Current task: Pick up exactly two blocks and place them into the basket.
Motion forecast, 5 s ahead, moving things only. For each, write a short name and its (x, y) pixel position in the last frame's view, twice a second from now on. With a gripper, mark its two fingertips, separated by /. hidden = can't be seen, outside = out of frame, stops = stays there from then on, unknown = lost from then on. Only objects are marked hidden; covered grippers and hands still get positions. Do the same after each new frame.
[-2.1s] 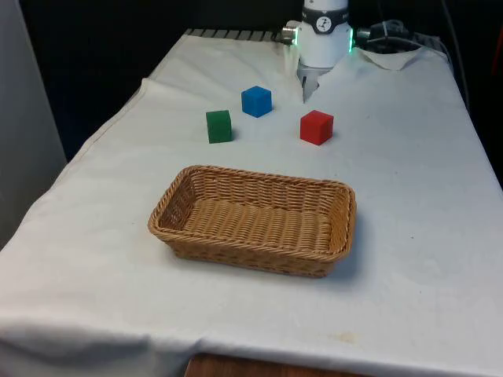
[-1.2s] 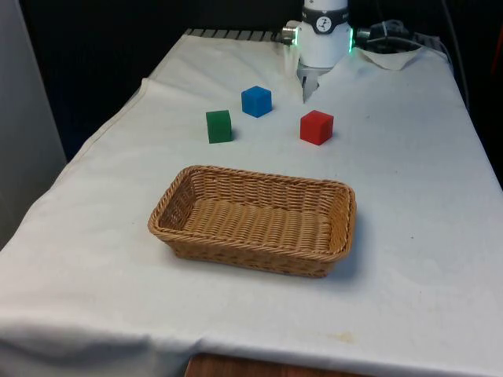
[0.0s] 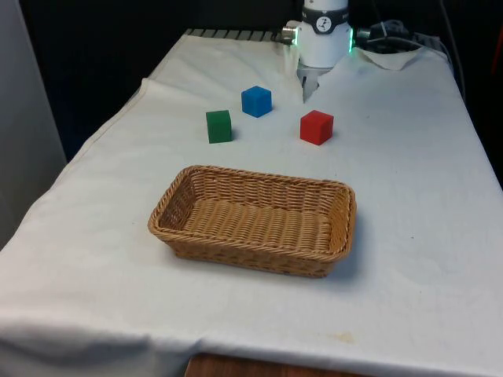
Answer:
red cube: (317, 127) (317, 127) (317, 127) (317, 127) (317, 127) (317, 127) (317, 127) (315, 128) (313, 128) (310, 116) (307, 101)
black two-finger gripper: outside (297, 31)/(348, 31) (298, 59)/(346, 61) (299, 80)/(345, 85) (298, 96)/(343, 102) (295, 105)/(340, 112) (293, 114)/(336, 122) (295, 120)/(332, 129) (299, 125)/(327, 131) (296, 114)/(324, 118) (292, 100)/(321, 102)

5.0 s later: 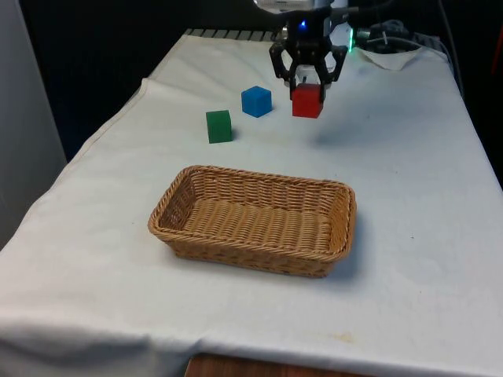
red cube: (307, 101) (298, 103) (292, 115) (285, 128) (287, 147) (289, 166) (291, 184) (294, 203) (296, 214) stops
black two-finger gripper: (292, 100)/(321, 102) (282, 101)/(313, 104) (274, 113)/(307, 116) (268, 127)/(302, 131) (269, 146)/(305, 150) (271, 164)/(308, 169) (271, 182)/(312, 188) (272, 201)/(316, 207) (271, 201)/(318, 207) (265, 172)/(319, 178) (260, 143)/(319, 150)

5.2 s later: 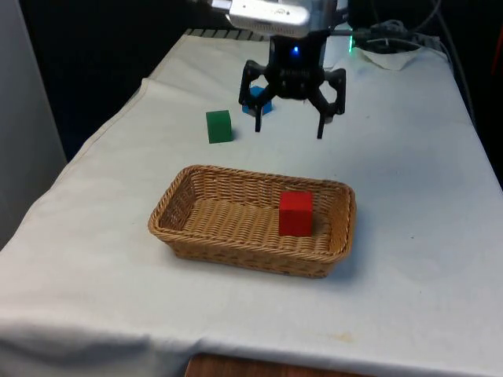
black two-finger gripper: (258, 132)/(319, 138) (251, 115)/(310, 120) (244, 105)/(301, 108) (233, 98)/(287, 100) (216, 96)/(267, 97) (207, 96)/(256, 97) (206, 95)/(253, 93) (204, 95)/(252, 91) (202, 102)/(248, 99) (203, 107)/(249, 103) (204, 116)/(248, 114)

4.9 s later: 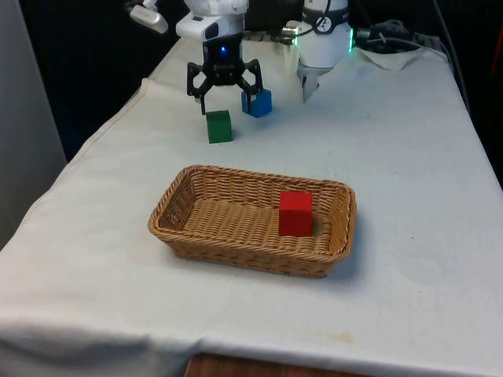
green cube: (219, 126) (221, 126) (222, 124) (222, 118) (222, 112) (228, 103) (233, 97) (238, 88) (243, 88) (247, 96) (251, 103)
black two-finger gripper: (204, 115)/(249, 112) (207, 123)/(246, 121) (208, 125)/(242, 124) (208, 119)/(240, 119) (207, 114)/(237, 114) (214, 106)/(243, 106) (219, 100)/(248, 99) (223, 91)/(253, 91) (227, 91)/(259, 92) (231, 98)/(263, 99) (234, 104)/(267, 107)

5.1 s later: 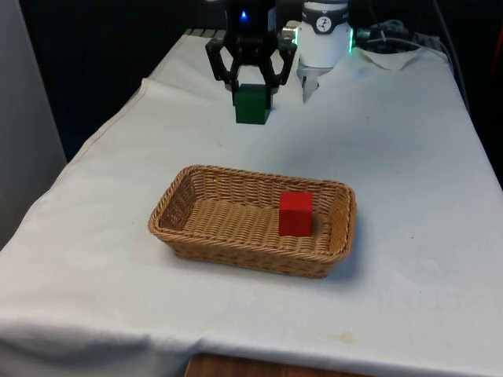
green cube: (252, 104) (249, 123) (237, 141) (227, 160) (224, 178) (220, 195) (218, 209) stops
black two-finger gripper: (235, 105)/(268, 108) (231, 123)/(265, 128) (219, 141)/(253, 148) (209, 159)/(243, 167) (204, 172)/(243, 183) (200, 186)/(243, 199) (195, 196)/(244, 211) (193, 179)/(246, 195) (201, 150)/(256, 165) (216, 136)/(273, 149) (227, 126)/(286, 137)

